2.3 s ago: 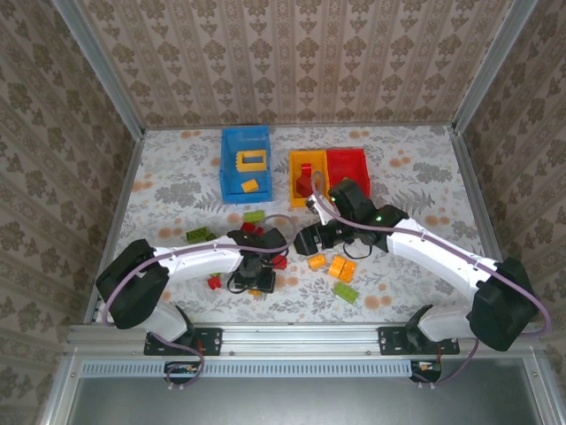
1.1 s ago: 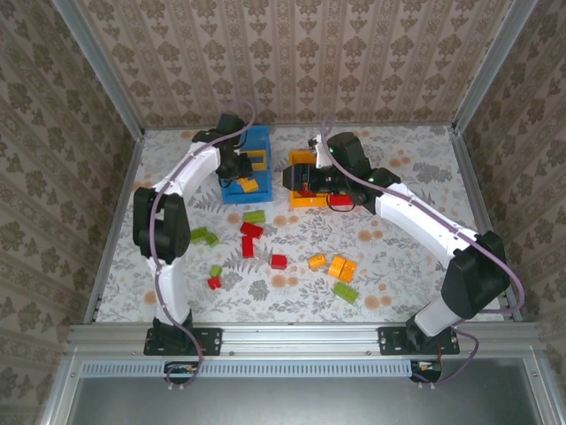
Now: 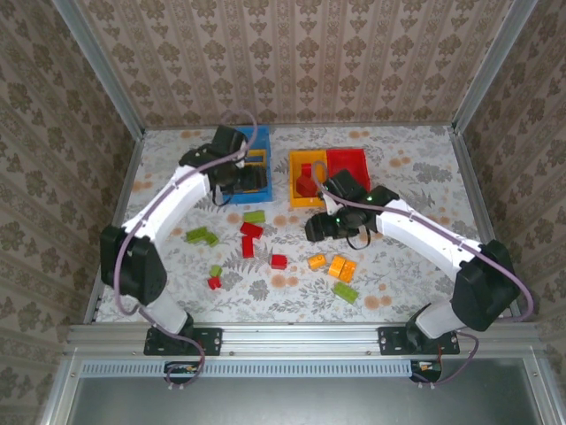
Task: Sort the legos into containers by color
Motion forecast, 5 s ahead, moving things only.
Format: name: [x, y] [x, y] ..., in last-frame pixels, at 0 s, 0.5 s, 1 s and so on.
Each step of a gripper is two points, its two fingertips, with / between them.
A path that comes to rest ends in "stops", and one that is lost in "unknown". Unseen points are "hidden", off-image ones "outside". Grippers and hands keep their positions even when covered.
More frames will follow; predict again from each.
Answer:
long green brick: [346, 292] [346, 293] [345, 295] [338, 277] [336, 220] [339, 176] hidden [338, 171] stops
robot's left gripper: [241, 187]/[261, 183] [260, 244]/[278, 249] [257, 243]/[276, 247] [257, 242]/[276, 245] [261, 206]/[281, 208] [265, 198]/[285, 197] [245, 219]/[267, 216] [227, 239]/[248, 227] [238, 239]/[256, 225] [247, 239]/[258, 230] [243, 230]/[252, 226]
robot's right gripper: [310, 235]/[331, 232] [335, 296]/[361, 287] [335, 299]/[356, 290] [335, 295]/[345, 291] [331, 203]/[341, 203] [339, 166]/[351, 170] [337, 166]/[355, 171] [293, 234]/[313, 230] [291, 234]/[311, 230] [291, 234]/[311, 230] [311, 204]/[332, 204]

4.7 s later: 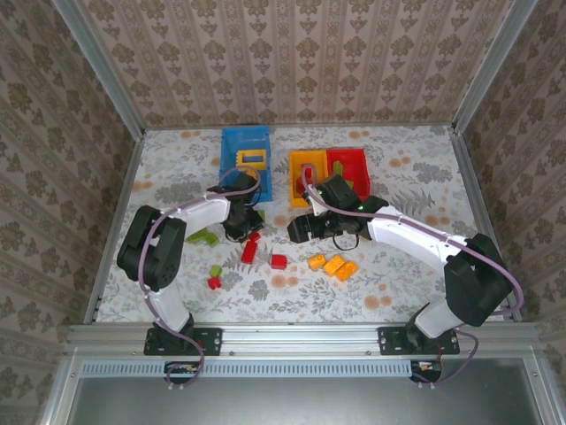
long red brick: [252, 234] hidden hidden hidden [311, 183] [311, 183] [311, 183] [311, 183] [311, 183] [311, 183] hidden
robot's left gripper: [248, 237]/[255, 231] [259, 207]/[268, 203] [309, 172]/[317, 171] [308, 170]/[325, 167] [293, 167]/[312, 164] [296, 252]/[315, 262] [306, 254]/[318, 273] [313, 257]/[320, 268] [289, 226]/[297, 233] [239, 175]/[248, 174] [244, 177]/[259, 172]
robot's right gripper: [291, 234]/[311, 229] [333, 178]/[353, 184] [332, 171]/[349, 182] [330, 172]/[347, 183] [326, 194]/[346, 198] [335, 250]/[358, 246] [347, 249]/[372, 248] [348, 248]/[372, 248] [335, 239]/[358, 238] [288, 205]/[310, 203] [279, 196]/[301, 193]

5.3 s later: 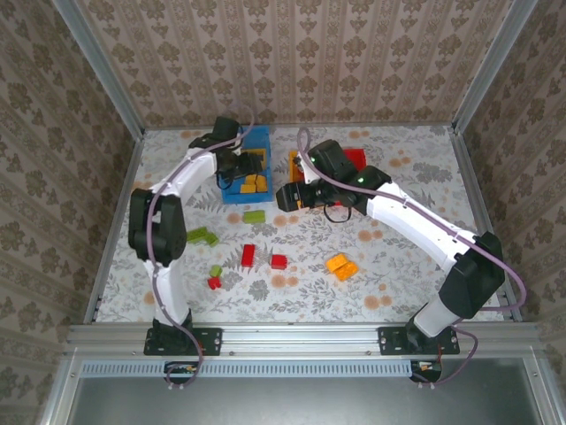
long green brick: [254, 216] [254, 216] [254, 216] hidden hidden hidden hidden hidden [346, 176] hidden [349, 172]
robot's left gripper: [240, 176]/[257, 171] [213, 201]/[232, 193] [195, 227]/[215, 217] [188, 235]/[208, 225] [189, 237]/[209, 227] [189, 239]/[208, 229] [192, 237]/[212, 228] [252, 216]/[272, 215] [280, 201]/[300, 202] [275, 226]/[295, 232] [268, 257]/[294, 265]
robot's right gripper: [279, 201]/[301, 196] [263, 242]/[285, 228] [253, 235]/[275, 220] [246, 227]/[267, 212] [245, 237]/[259, 224] [241, 233]/[256, 219] [249, 235]/[255, 229] [314, 191]/[322, 189] [341, 171]/[349, 173] [339, 168]/[357, 171] [323, 221]/[346, 223]

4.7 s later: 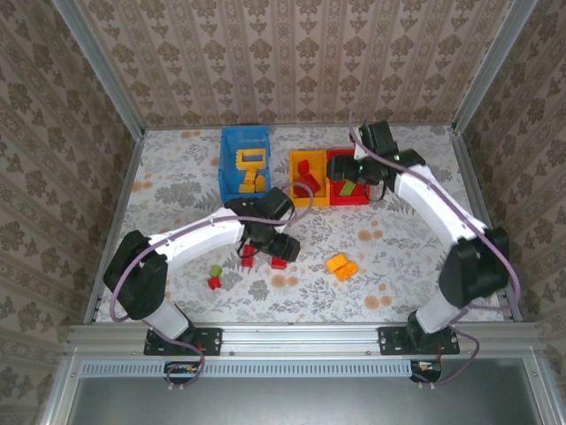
square red brick: [279, 261] hidden [279, 261] hidden hidden hidden [315, 167] stops
robot's left gripper: [270, 246]/[291, 255] [265, 261]/[290, 268] [274, 262]/[287, 265] [292, 195]/[304, 196] [302, 168]/[314, 168] [300, 165]/[320, 165] [238, 182]/[258, 178] [192, 220]/[214, 213] [176, 247]/[200, 240] [175, 254]/[198, 247] [186, 247]/[209, 241]
robot's right gripper: [331, 171]/[355, 174] [325, 229]/[347, 231] [325, 230]/[345, 231] [333, 201]/[353, 207] [333, 172]/[351, 182] [333, 176]/[352, 185] [285, 231]/[305, 225] [253, 243]/[274, 233] [233, 260]/[259, 251] [238, 262]/[257, 257] [255, 247]/[263, 245]

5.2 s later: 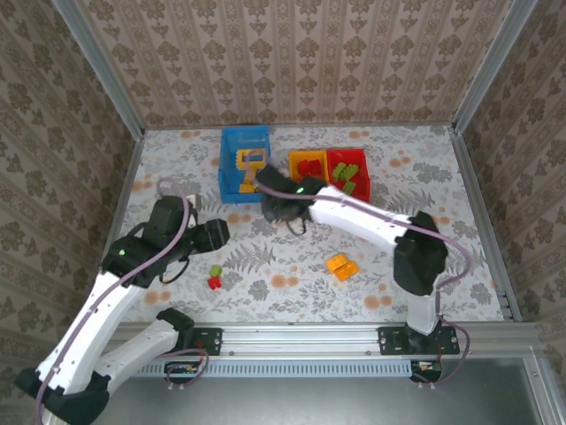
large yellow brick: [336, 263] [336, 263] [336, 263] [336, 263] hidden hidden hidden hidden hidden hidden [235, 177]
long yellow brick: [346, 271] [346, 271] [346, 271] [346, 271] [347, 270] [353, 268] stops
robot's left gripper: [202, 233]/[224, 229] [249, 204]/[271, 204] [260, 205]/[282, 207] [302, 247]/[319, 265] [319, 260]/[332, 283] [327, 257]/[338, 277] [333, 260]/[338, 269] [287, 214]/[295, 220] [241, 172]/[251, 174] [232, 168]/[242, 171] [234, 168]/[252, 172]
robot's right gripper: [272, 211]/[280, 210] [307, 170]/[314, 170] [308, 172]/[324, 172] [338, 196]/[362, 199] [363, 226]/[387, 237] [367, 230]/[390, 243] [367, 230]/[389, 243] [349, 221]/[369, 229] [280, 201]/[299, 198] [279, 184]/[299, 183] [283, 188]/[303, 186]

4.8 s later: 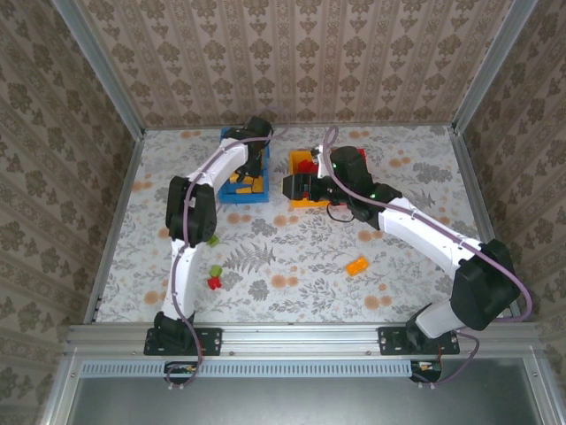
small green brick: [211, 239] [211, 239] [211, 239] [211, 239] hidden hidden hidden hidden [338, 189] stops
robot's left gripper: [230, 169]/[247, 173] [218, 166]/[240, 166] [178, 227]/[201, 217] [156, 269]/[180, 257] [150, 281]/[175, 269] [158, 272]/[182, 261] [233, 228]/[255, 228] [282, 216]/[302, 223] [315, 239]/[333, 255] [348, 255]/[362, 277] [357, 263]/[363, 273]
robot's right gripper: [282, 184]/[302, 183] [272, 207]/[292, 200] [229, 258]/[247, 241] [212, 256]/[230, 240] [209, 245]/[219, 236] [227, 245]/[233, 239] [315, 188]/[324, 187] [342, 182]/[350, 184] [340, 179]/[356, 183] [378, 169]/[401, 178] [382, 182]/[404, 193]

